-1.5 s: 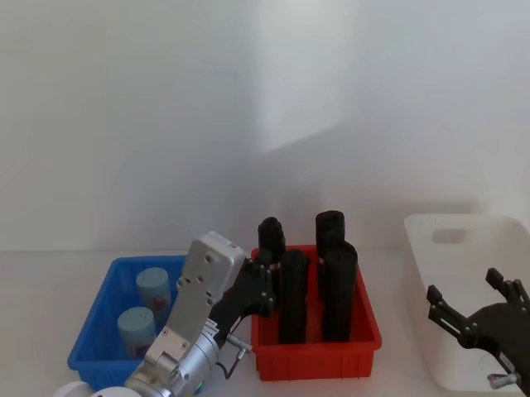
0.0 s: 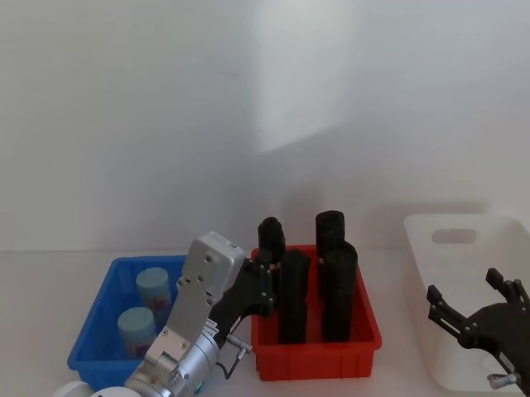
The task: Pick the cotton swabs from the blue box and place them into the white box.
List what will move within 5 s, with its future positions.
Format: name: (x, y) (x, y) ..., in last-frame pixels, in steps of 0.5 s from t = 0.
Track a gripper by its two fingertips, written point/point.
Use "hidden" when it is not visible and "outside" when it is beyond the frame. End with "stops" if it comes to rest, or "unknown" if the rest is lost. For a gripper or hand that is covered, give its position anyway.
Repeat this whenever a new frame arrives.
left gripper: (263, 251)/(269, 255) (263, 251)/(269, 255) (263, 251)/(269, 255) (263, 251)/(269, 255) (263, 251)/(269, 255) (263, 251)/(269, 255) (263, 251)/(269, 255) (263, 251)/(269, 255) (263, 251)/(269, 255) (260, 248)/(272, 257) (254, 243)/(278, 264)
right gripper: (432, 290)/(492, 273) (407, 271)/(461, 251) (383, 251)/(430, 228) (367, 255)/(409, 229) (357, 274)/(394, 247) (348, 293)/(380, 264) (338, 297)/(369, 264) (329, 294)/(358, 262) (327, 287)/(349, 261) (327, 281)/(344, 259) (328, 278)/(345, 256)

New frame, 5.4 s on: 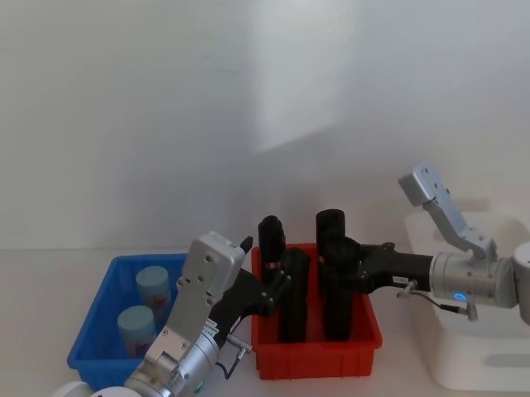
black folded umbrella: (340, 288) (361, 252) (403, 218) (453, 200) (475, 232) (496, 263) (499, 274) (487, 282) (476, 290) stops
left gripper: (249, 239)/(283, 270) (240, 236)/(291, 277) (240, 236)/(291, 277) (240, 236)/(291, 277) (240, 236)/(291, 277) (240, 236)/(291, 277) (233, 234)/(284, 272) (213, 230)/(264, 259) (194, 226)/(244, 246) (149, 244)/(195, 261) (127, 262)/(170, 287)
right gripper: (329, 275)/(345, 254) (349, 238)/(367, 217) (391, 204)/(414, 182) (441, 185)/(468, 166) (463, 204)/(491, 190) (486, 223)/(515, 214) (491, 232)/(528, 223) (491, 235)/(528, 227) stops

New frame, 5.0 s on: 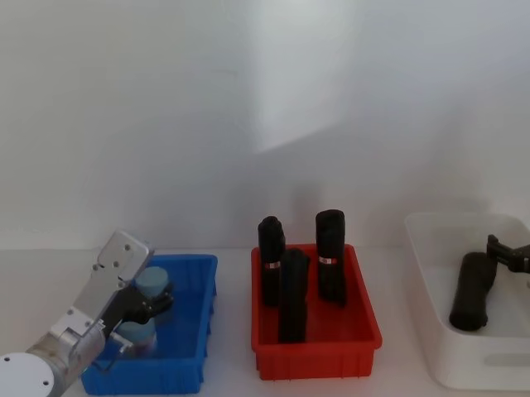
left gripper: (127, 262)/(170, 287) (118, 270)/(160, 299) (115, 279)/(155, 310) (116, 282)/(155, 315) (112, 284)/(152, 316) (107, 276)/(147, 307) (105, 272)/(150, 299) (110, 276)/(153, 305) (114, 288)/(155, 321) (116, 296)/(157, 330) (119, 302)/(156, 332)

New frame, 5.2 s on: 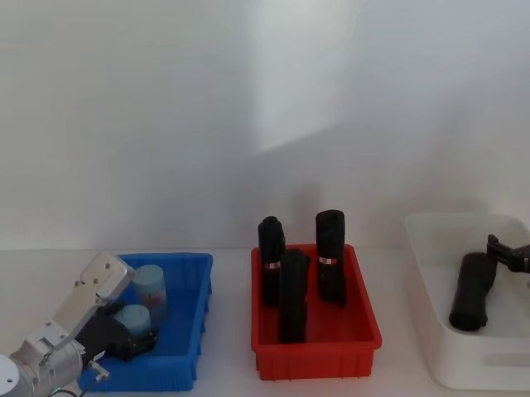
cotton swab jar with light blue lid: (136, 330) (137, 331) (140, 330) (145, 326) (150, 312) (153, 285) (165, 248) (177, 211) (197, 208) (217, 208) (225, 208)
left gripper: (121, 304)/(155, 332) (123, 306)/(153, 330) (125, 305)/(155, 329) (131, 299)/(161, 323) (135, 281)/(166, 303) (136, 251)/(169, 273) (146, 214)/(181, 237) (155, 177)/(193, 201) (176, 173)/(214, 198) (197, 171)/(235, 198) (206, 171)/(244, 198)
right gripper: (491, 239)/(528, 231) (491, 239)/(528, 231) (491, 239)/(528, 231) (491, 239)/(528, 231) (491, 239)/(528, 231) (483, 235)/(524, 225) (463, 226)/(508, 211) (444, 216)/(492, 197) (416, 216)/(460, 193) (388, 219)/(429, 193) (349, 229)/(382, 196)

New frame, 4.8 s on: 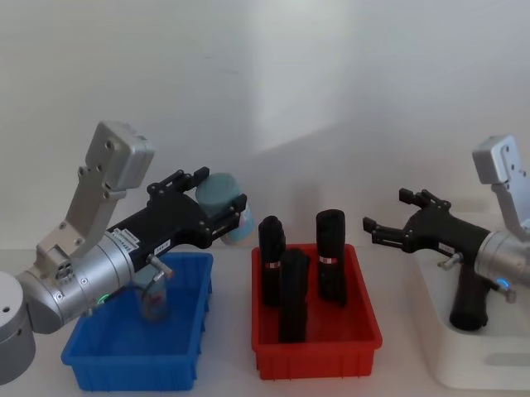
cotton swab jar with light blue lid: (224, 208) (226, 208) (225, 208) (227, 213) (229, 218) (226, 219) (221, 220) (220, 223) (227, 222) (235, 221) (241, 221)
left gripper: (205, 171)/(243, 198) (207, 171)/(245, 198) (205, 171)/(243, 198) (207, 175)/(245, 203) (210, 180)/(248, 208) (206, 182)/(244, 208) (201, 183)/(239, 211) (199, 187)/(238, 214) (206, 185)/(244, 213) (215, 184)/(254, 212) (221, 184)/(260, 212)
right gripper: (366, 222)/(402, 194) (325, 239)/(352, 198) (286, 256)/(305, 211) (267, 262)/(284, 212) (255, 258)/(267, 203) (243, 262)/(253, 208) (230, 259)/(242, 204) (226, 256)/(240, 203) (225, 255)/(239, 203) (226, 254)/(239, 203) (228, 249)/(238, 208)

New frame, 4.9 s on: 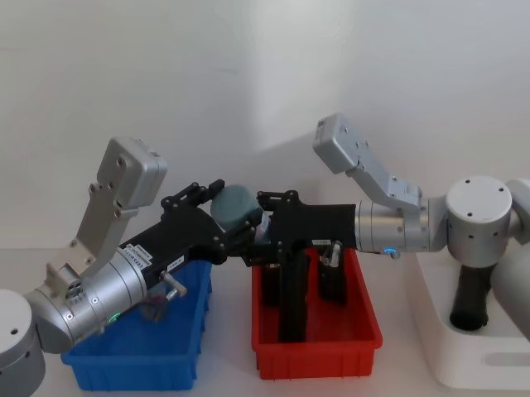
cotton swab jar with light blue lid: (241, 221) (242, 221) (242, 221) (245, 219) (267, 208) (305, 197) (349, 190) (370, 189) (420, 194) (467, 203) (485, 215)
left gripper: (221, 184)/(259, 212) (223, 184)/(261, 212) (219, 182)/(265, 215) stops
right gripper: (228, 250)/(238, 208) (229, 247)/(238, 210) (229, 247)/(238, 210) (232, 245)/(241, 209) (253, 234)/(265, 200) (288, 222)/(307, 191) (331, 213)/(356, 185) (351, 208)/(378, 184) (397, 212)/(432, 191) (441, 219)/(483, 202) (458, 229)/(500, 218)

